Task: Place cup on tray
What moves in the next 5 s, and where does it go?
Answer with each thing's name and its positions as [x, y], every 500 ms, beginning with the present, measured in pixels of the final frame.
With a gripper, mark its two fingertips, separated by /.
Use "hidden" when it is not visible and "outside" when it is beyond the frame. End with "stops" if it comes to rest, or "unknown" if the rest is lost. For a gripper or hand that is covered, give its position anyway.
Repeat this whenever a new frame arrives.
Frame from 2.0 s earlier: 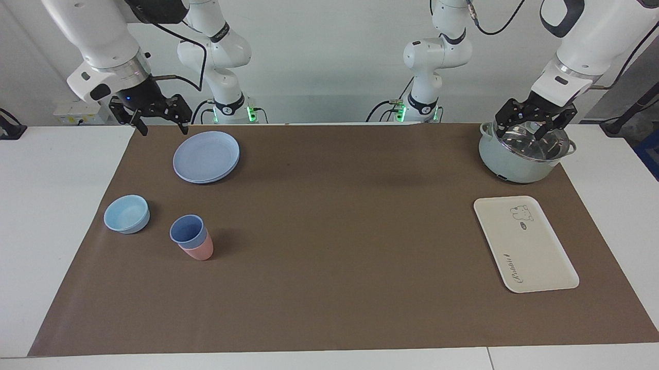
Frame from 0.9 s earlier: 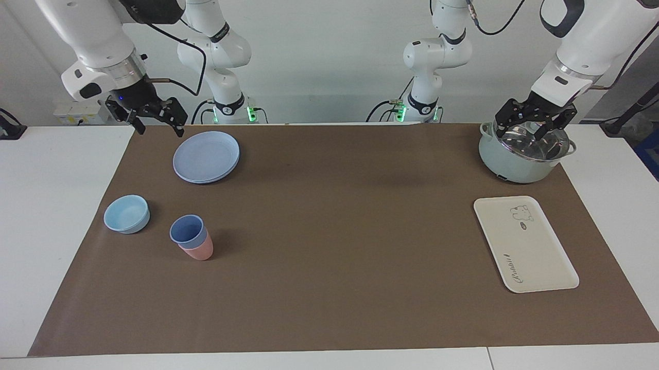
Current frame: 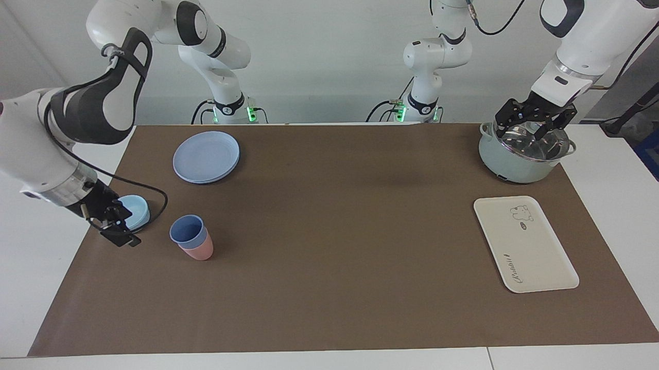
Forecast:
blue cup: [191, 235] [191, 235] [191, 235] [191, 235] [195, 232] [214, 223] [254, 202] [299, 183] [331, 171] [361, 160] [360, 160]
pink cup: [195, 242] [195, 242] [195, 242] [195, 241] [199, 239] [218, 230] [257, 211] [300, 193] [330, 183] [357, 173] [356, 173]
robot's left gripper: [501, 134]/[537, 137] [501, 134]/[537, 137] [501, 134]/[537, 137] [501, 134]/[537, 137] [501, 134]/[537, 137] [501, 134]/[537, 137] [501, 134]/[537, 137] [501, 134]/[537, 137] [494, 135]/[528, 136] [418, 149]/[446, 143] [378, 151]/[404, 148]
robot's right gripper: [129, 217]/[137, 242] [146, 237]/[146, 265] [173, 239]/[173, 265] [191, 235]/[191, 261] [202, 233]/[202, 255] [215, 230]/[215, 251] [260, 203]/[263, 225] [307, 183]/[310, 206] [343, 173]/[346, 194] [351, 167]/[353, 188] [350, 168]/[353, 189]

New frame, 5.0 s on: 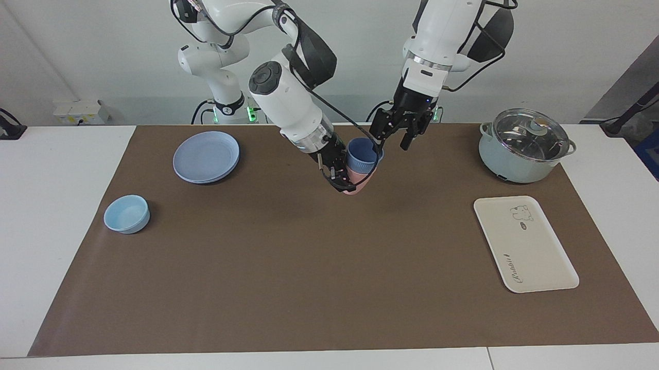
blue cup: [360, 160] [362, 160] [375, 151] [445, 161] [503, 183] [521, 213] [528, 226] stops
pink cup: [356, 173] [356, 173] [354, 177] [330, 189] [285, 209] [230, 227] [201, 234] [194, 237] stops
robot's left gripper: [377, 151]/[403, 148] [377, 159]/[384, 158] [388, 142]/[389, 142] [475, 145]/[476, 145] [546, 183]/[547, 183] [546, 215]/[548, 215] [542, 218]/[554, 214] [541, 158]/[572, 155] [485, 144]/[520, 146] [497, 132]/[534, 134] [491, 140]/[527, 142]
robot's right gripper: [350, 168]/[353, 189] [350, 167]/[353, 189] [347, 170]/[349, 191] [333, 179]/[333, 202] [278, 208]/[276, 231] [222, 227]/[219, 248] [204, 229]/[199, 250] [195, 231]/[186, 257] [168, 224]/[170, 246] [161, 202]/[180, 211] [174, 178]/[206, 181]

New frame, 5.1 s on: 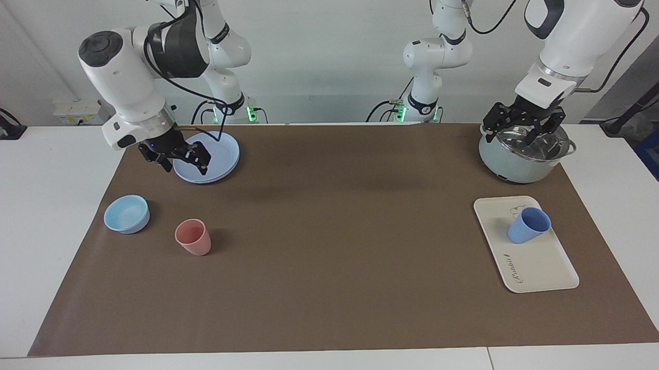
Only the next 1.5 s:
robot's right gripper: [172, 169]/[204, 172] [161, 146]/[197, 149] stops

